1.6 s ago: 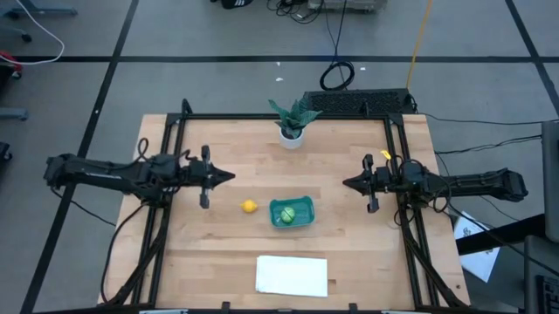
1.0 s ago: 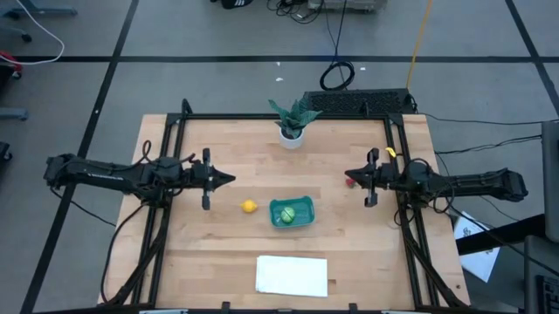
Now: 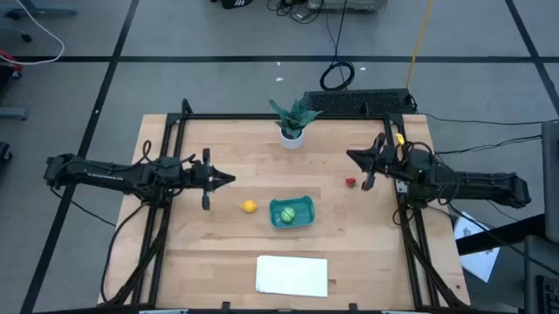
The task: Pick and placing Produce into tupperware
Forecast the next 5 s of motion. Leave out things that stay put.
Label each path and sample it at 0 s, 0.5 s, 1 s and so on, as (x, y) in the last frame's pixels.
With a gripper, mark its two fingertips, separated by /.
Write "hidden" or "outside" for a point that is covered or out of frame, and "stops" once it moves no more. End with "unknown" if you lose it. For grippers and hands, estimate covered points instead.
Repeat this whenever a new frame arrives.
robot's right gripper: (347, 151)/(347, 151) (345, 141)/(345, 141) (348, 137)/(348, 137) (348, 140)/(348, 140) (347, 141)/(347, 141) (351, 152)/(351, 152) (351, 160)/(351, 160) (355, 164)/(355, 164) (355, 164)/(356, 163) (351, 172)/(358, 162) (346, 176)/(356, 163)

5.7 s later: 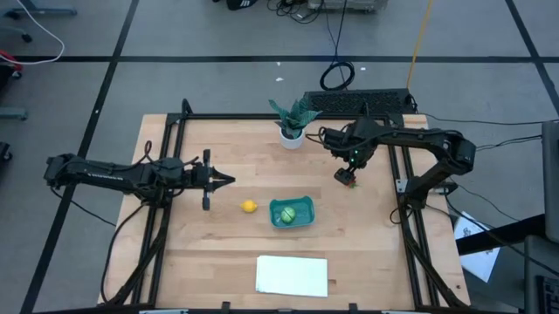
robot's right gripper: (351, 178)/(361, 165) (351, 186)/(361, 173) (345, 189)/(356, 177) (345, 187)/(354, 177) (347, 186)/(353, 178) (349, 185)/(353, 180) (345, 180)/(349, 175) (338, 178)/(340, 171) (337, 184)/(337, 177) (330, 182)/(330, 175) (333, 175)/(333, 167)

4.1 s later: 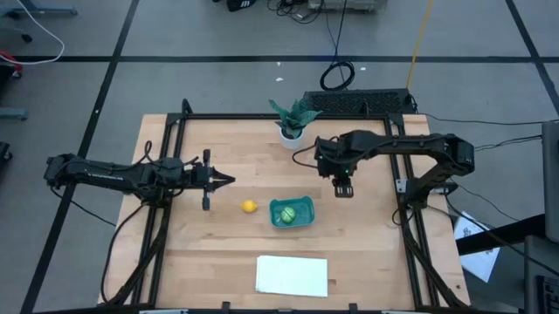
red strawberry: hidden hidden hidden (348, 172) (356, 171) (353, 173) (327, 181) (314, 185) (301, 188) (300, 193) (298, 197)
robot's right gripper: (337, 185)/(336, 178) (329, 181)/(328, 173) (335, 177)/(334, 169) (349, 174)/(347, 165) (355, 175)/(354, 167) (353, 176)/(352, 167) (326, 183)/(325, 175) (311, 188)/(310, 180) (301, 192)/(300, 185) (298, 197)/(297, 190) (298, 201)/(297, 194)

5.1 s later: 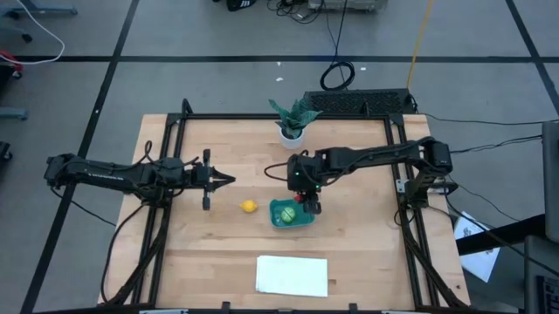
robot's right gripper: (299, 202)/(298, 195) (298, 201)/(297, 194) (296, 202)/(295, 195) (298, 205)/(297, 198) (300, 211)/(298, 204) (298, 212)/(297, 205) (299, 213)/(297, 206) (299, 215)/(298, 209) (301, 216)/(299, 208) (298, 215)/(295, 205) (298, 208)/(296, 199)

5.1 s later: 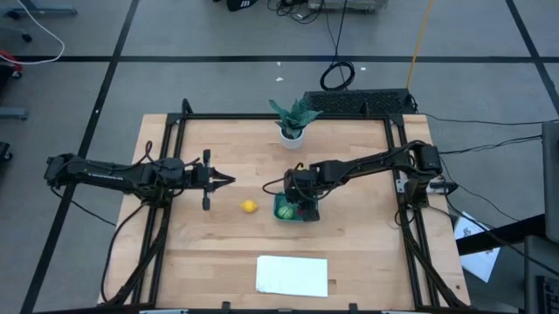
robot's right gripper: (297, 207)/(296, 200) (297, 204)/(297, 203) (299, 202)/(299, 202) (298, 195)/(298, 195) (303, 183)/(303, 183) (320, 168)/(320, 168) (348, 157)/(348, 157) (362, 156)/(362, 156) (358, 168)/(358, 168) (357, 177)/(357, 177) (354, 179)/(354, 179)

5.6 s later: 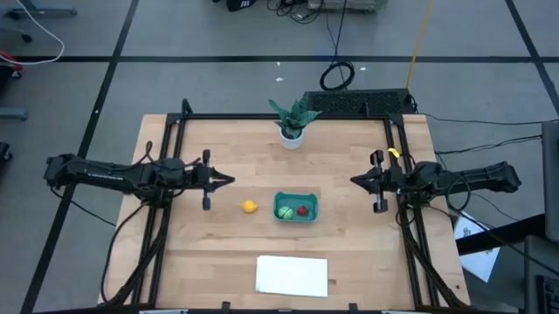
robot's left gripper: (235, 179)/(235, 181) (235, 175)/(235, 176) (234, 166)/(234, 168) (241, 165)/(241, 167) (257, 167)/(257, 169) (262, 165)/(262, 166) (256, 179)/(256, 180) (254, 188)/(254, 190) (255, 190)/(252, 202) (251, 190)/(249, 208) (251, 199)/(248, 216)

